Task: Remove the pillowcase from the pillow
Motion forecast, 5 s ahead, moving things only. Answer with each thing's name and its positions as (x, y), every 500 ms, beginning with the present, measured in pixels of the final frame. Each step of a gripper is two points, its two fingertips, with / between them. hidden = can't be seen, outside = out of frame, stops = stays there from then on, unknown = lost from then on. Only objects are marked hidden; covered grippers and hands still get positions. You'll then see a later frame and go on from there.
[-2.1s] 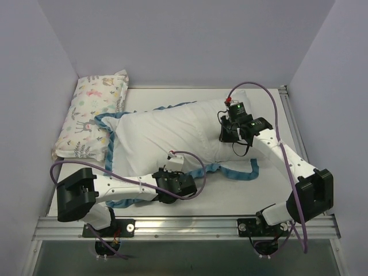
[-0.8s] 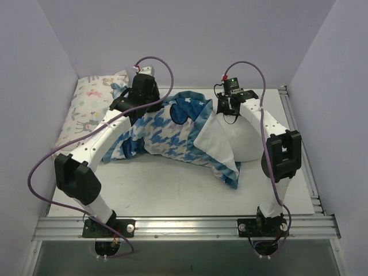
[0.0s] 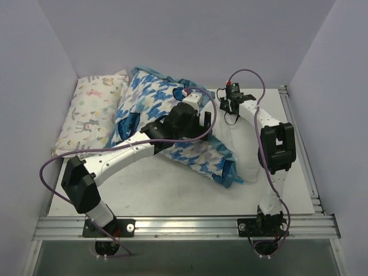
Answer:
white pillow: (200, 131) (205, 140) (205, 141) (203, 141) (212, 139) (215, 141) (213, 140) (212, 136) (213, 134) (215, 134) (212, 134)
blue and white pillowcase: (170, 125) (167, 126) (167, 126) (169, 125) (163, 133) (161, 142) (160, 143) (164, 141) (161, 136) (158, 134) (153, 133)
robot's left gripper: (192, 126)/(211, 131) (189, 120)/(189, 120) (180, 112)/(180, 112) (175, 105)/(175, 105) (135, 100)/(135, 100) (138, 106)/(153, 101) (133, 147)/(150, 141) (150, 155)/(153, 154) (135, 144)/(135, 144) (120, 142)/(120, 142) (116, 139)/(116, 139)
robot's right gripper: (217, 121)/(219, 121) (220, 113)/(236, 117) (216, 119)/(237, 120) (216, 148)/(218, 148) (251, 134)/(253, 135) (236, 128)/(257, 133) (210, 144)/(231, 140) (213, 140)/(215, 140) (221, 134)/(223, 135) (228, 132)/(230, 133) (250, 126)/(252, 126)

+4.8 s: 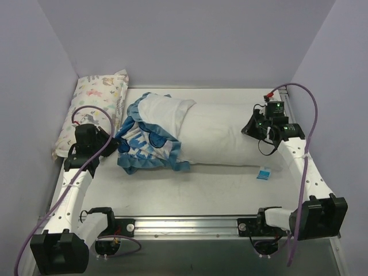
white pillow: (215, 134) (206, 134) (202, 136) (202, 133) (201, 131) (201, 131) (205, 137) (218, 146) (220, 151) (217, 152) (217, 150)
blue and white pillowcase: (155, 133) (149, 133) (145, 133) (145, 133) (147, 129) (148, 128) (151, 128) (160, 143) (164, 155) (160, 158) (158, 157)
robot's left gripper: (119, 142)/(119, 142) (125, 139)/(125, 139) (129, 139)/(129, 139) (126, 137)/(141, 132) (139, 160)/(154, 155) (143, 161)/(157, 155) (146, 149)/(146, 149) (140, 119)/(140, 119) (162, 116)/(163, 116) (154, 106)/(171, 104) (169, 121)/(188, 123)
robot's right gripper: (242, 131)/(244, 131) (209, 136)/(227, 132) (194, 162)/(212, 148) (201, 150)/(203, 148) (201, 139)/(203, 138) (202, 140)/(204, 139) (205, 137)/(208, 136) (225, 118)/(227, 117) (211, 121)/(214, 121) (214, 98)/(238, 98) (221, 143)/(243, 144)

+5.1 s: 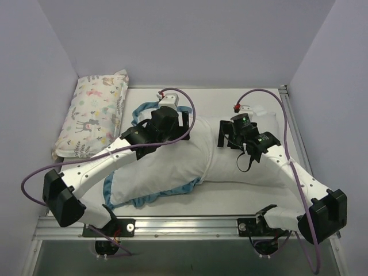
white pillow: (217, 150) (217, 147) (221, 143) (225, 143) (225, 143) (225, 143) (227, 140) (232, 140) (237, 142) (246, 147) (254, 141)
blue and white pillowcase: (159, 156) (159, 156) (161, 149) (165, 146) (163, 147) (162, 147) (158, 142) (156, 139) (156, 141) (154, 147) (153, 153)
robot's left gripper: (170, 129)/(189, 130) (179, 133)/(180, 133) (152, 126)/(152, 126) (132, 139)/(144, 135) (151, 140)/(168, 138) (163, 141)/(163, 141) (144, 132)/(144, 132) (136, 129)/(136, 129) (134, 131)/(134, 131) (135, 134)/(135, 134) (130, 137)/(130, 137)
robot's right gripper: (220, 141)/(239, 142) (227, 138)/(229, 138) (236, 133)/(238, 134) (242, 132)/(244, 133) (228, 131)/(245, 134) (203, 149)/(224, 143) (216, 138)/(217, 138) (230, 132)/(232, 132) (242, 133)/(243, 134) (248, 131)/(250, 132) (269, 124)/(272, 125)

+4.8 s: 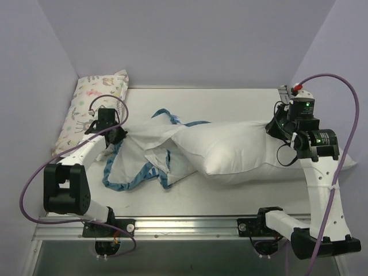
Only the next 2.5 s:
white pillow: (256, 151) (253, 133) (252, 139) (241, 138) (237, 137) (233, 141)
robot's left gripper: (125, 136)/(125, 136) (135, 137)/(135, 137) (144, 142)/(144, 142) (148, 141)/(149, 141) (144, 135)/(157, 131) (156, 136)/(172, 136)
robot's right gripper: (266, 126)/(269, 127) (269, 116)/(272, 117) (254, 105)/(256, 106) (240, 110)/(242, 111) (232, 104)/(242, 109) (230, 115)/(249, 121)

